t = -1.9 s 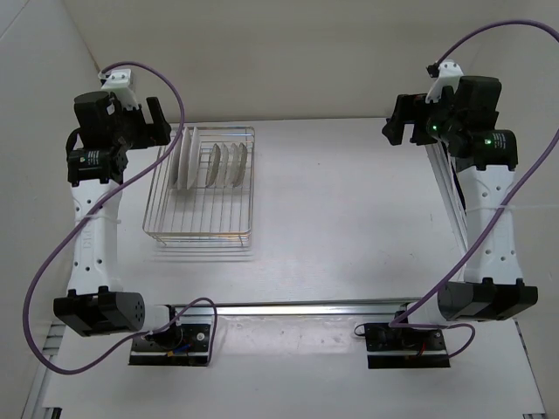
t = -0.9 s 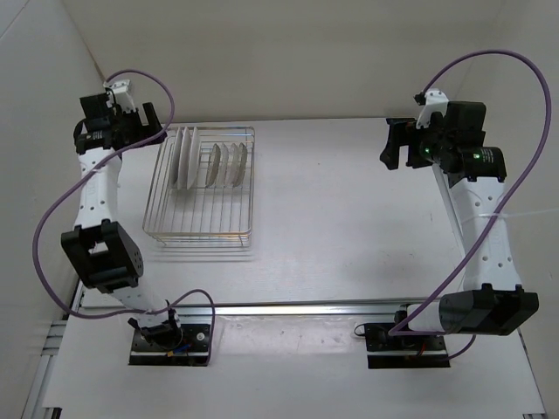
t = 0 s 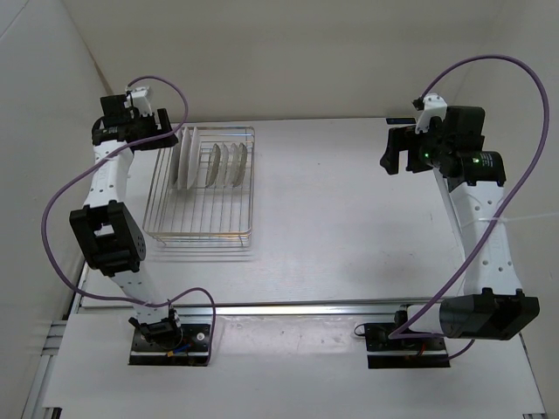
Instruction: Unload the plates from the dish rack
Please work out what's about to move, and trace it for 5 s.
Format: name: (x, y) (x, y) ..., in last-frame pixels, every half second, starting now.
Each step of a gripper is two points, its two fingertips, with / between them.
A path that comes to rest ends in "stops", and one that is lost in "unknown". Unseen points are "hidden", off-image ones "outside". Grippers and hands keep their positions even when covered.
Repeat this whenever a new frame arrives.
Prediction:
plate with orange sunburst pattern: (176, 158) (173, 158) (170, 158) (169, 156) (173, 125) (231, 146) (298, 177) (319, 181) (318, 178) (334, 166) (325, 168)
robot's left gripper: (155, 143)/(177, 140) (165, 144)/(176, 143) (171, 142)/(173, 142) (171, 141)/(172, 141) (180, 117)/(181, 118) (253, 147)/(254, 148) (308, 214)/(308, 214) (326, 219)/(326, 220) (323, 209)/(319, 219) (264, 165)/(262, 195) (163, 127)/(192, 143)
robot's right gripper: (382, 161)/(413, 155) (382, 161)/(414, 155) (383, 162)/(415, 156) (384, 161)/(416, 155) (386, 161)/(418, 155) (385, 144)/(412, 142) (354, 148)/(366, 145) (335, 163)/(339, 161) (334, 164)/(334, 164) (358, 146)/(358, 146) (340, 159)/(340, 159)

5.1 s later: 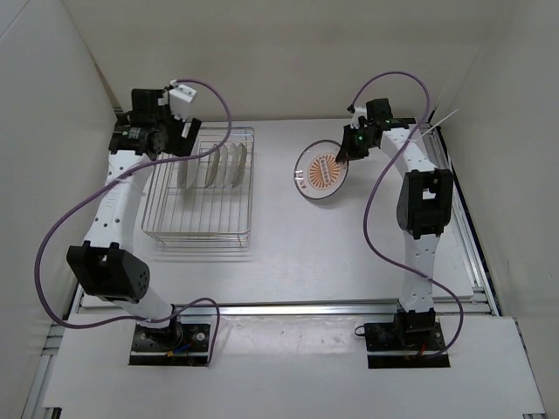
plate with orange sunburst pattern: (321, 169) (317, 178) stops
plate with green and red rim: (183, 158) (183, 158) (183, 158) (183, 158) (183, 158) (183, 158) (178, 130) (208, 130) (273, 170) (289, 156) (296, 160)
robot's left gripper: (159, 135)/(188, 147) (155, 150)/(182, 154) (152, 147)/(176, 147) (163, 151)/(184, 150) (175, 150)/(187, 149) (187, 148)/(187, 148) (183, 120)/(183, 120) (229, 119)/(229, 120) (285, 195)/(285, 195) (297, 189)/(297, 189) (294, 168)/(289, 195)
robot's right gripper: (338, 160)/(338, 160) (330, 173)/(341, 174) (332, 167)/(353, 167) (336, 154)/(358, 153) (335, 157)/(357, 156) (335, 157)/(357, 156) (336, 159)/(358, 158) (339, 150)/(361, 149) (326, 142)/(340, 130) (313, 149)/(319, 145) (317, 148)/(317, 148)

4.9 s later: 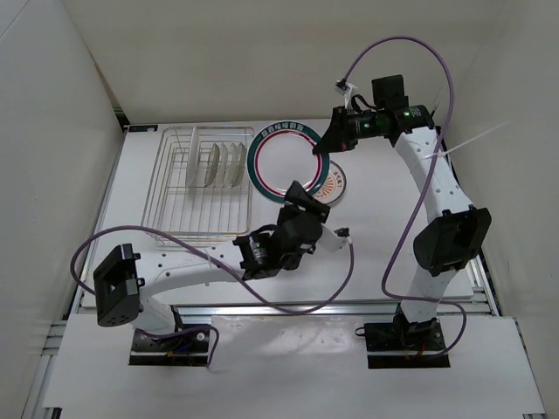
plate with green and red rim: (287, 162) (332, 150) (331, 160) (320, 174) (315, 179) stops
white plate with red characters: (193, 157) hidden (193, 157) (193, 157) (193, 157) (193, 157) (193, 157) (194, 149) (207, 133) (245, 153) (293, 164)
robot's left gripper: (298, 182)/(293, 198) (206, 134)/(218, 163) (145, 133)/(175, 146) (162, 150)/(189, 152) (162, 150)/(188, 152) (179, 156)/(198, 155) (194, 156)/(197, 156) (196, 153)/(196, 153) (211, 132)/(211, 132) (252, 188)/(252, 189) (296, 201)/(296, 202)
robot's right gripper: (313, 150)/(313, 150) (357, 137)/(357, 137) (352, 155)/(352, 155) (346, 162)/(350, 163) (339, 168)/(355, 169) (342, 162)/(358, 162) (342, 164)/(358, 163) (341, 164)/(357, 163) (341, 158)/(359, 157) (336, 145)/(353, 142) (326, 148)/(339, 141)

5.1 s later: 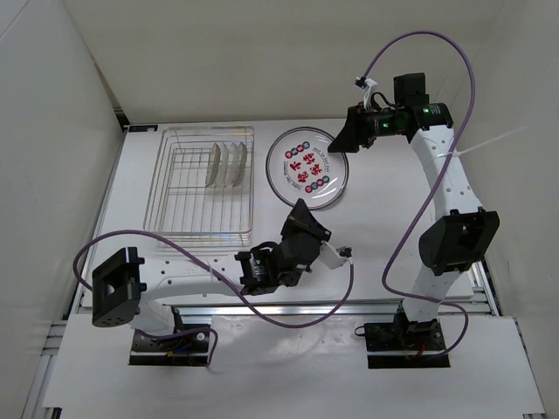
white plate with red characters: (307, 168) (307, 166) (328, 151) (325, 168) (321, 174) (315, 178) stops
small smoky glass plate: (213, 165) (213, 165) (213, 165) (213, 165) (213, 165) (213, 165) (213, 165) (213, 165) (213, 164) (219, 160) (243, 148)
robot's left gripper: (302, 201)/(302, 202) (301, 180)/(296, 200) (235, 168)/(244, 197) (191, 128)/(219, 142) (199, 147)/(225, 155) (199, 149)/(222, 152) (202, 155)/(218, 155) (209, 161)/(221, 160) (219, 160)/(219, 160) (215, 143)/(215, 143) (262, 164)/(262, 164)
robot's right gripper: (327, 149)/(335, 144) (330, 146)/(330, 146) (351, 136)/(351, 136) (347, 154)/(347, 154) (340, 165)/(348, 165) (334, 163)/(356, 162) (335, 158)/(355, 156) (333, 159)/(354, 157) (332, 159)/(352, 157) (331, 162)/(351, 159) (334, 145)/(355, 141)

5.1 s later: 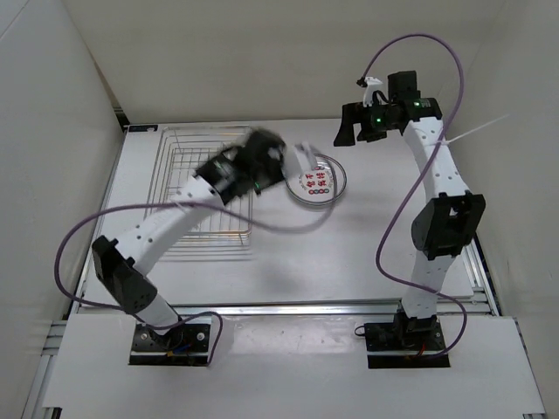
small smoky glass plate: (246, 147) (289, 189) (300, 176) (322, 165) (377, 164) (374, 169) (376, 175) stops
robot's left gripper: (266, 175)/(266, 175) (289, 211)/(289, 211) (289, 209)/(289, 209) (258, 138)/(262, 168) (162, 137)/(191, 152) (187, 160)/(212, 170) (192, 162)/(217, 173) (194, 166)/(218, 175) (199, 158)/(222, 161) (211, 159)/(227, 159) (225, 160)/(229, 160)
robot's right gripper: (334, 144)/(356, 139) (312, 167)/(329, 150) (315, 174)/(315, 174) (361, 147)/(361, 147) (396, 172)/(396, 172) (394, 176)/(394, 176) (396, 182)/(397, 182) (392, 181)/(403, 184) (399, 161)/(424, 166) (390, 172)/(413, 176) (388, 172)/(410, 177)

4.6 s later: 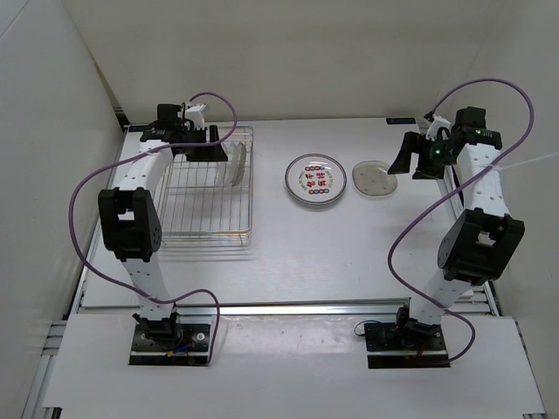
small clear glass plate: (222, 165) (222, 165) (222, 165) (236, 160) (279, 185) (307, 202) (324, 187) (372, 161) (380, 166) (375, 173) (374, 172)
robot's left gripper: (212, 159)/(228, 159) (227, 161)/(230, 161) (229, 162)/(229, 162) (228, 138)/(228, 138) (262, 230)/(262, 230) (299, 225)/(299, 225) (311, 203)/(294, 223) (217, 128)/(228, 159) (195, 155)/(218, 174) (209, 157)/(231, 175) (211, 158)/(233, 176)
robot's right gripper: (389, 172)/(412, 177) (388, 172)/(410, 177) (386, 175)/(408, 180) (386, 174)/(407, 179) (360, 163)/(382, 155) (324, 196)/(337, 182) (337, 179)/(337, 179) (410, 157)/(410, 157) (393, 165)/(393, 165) stops

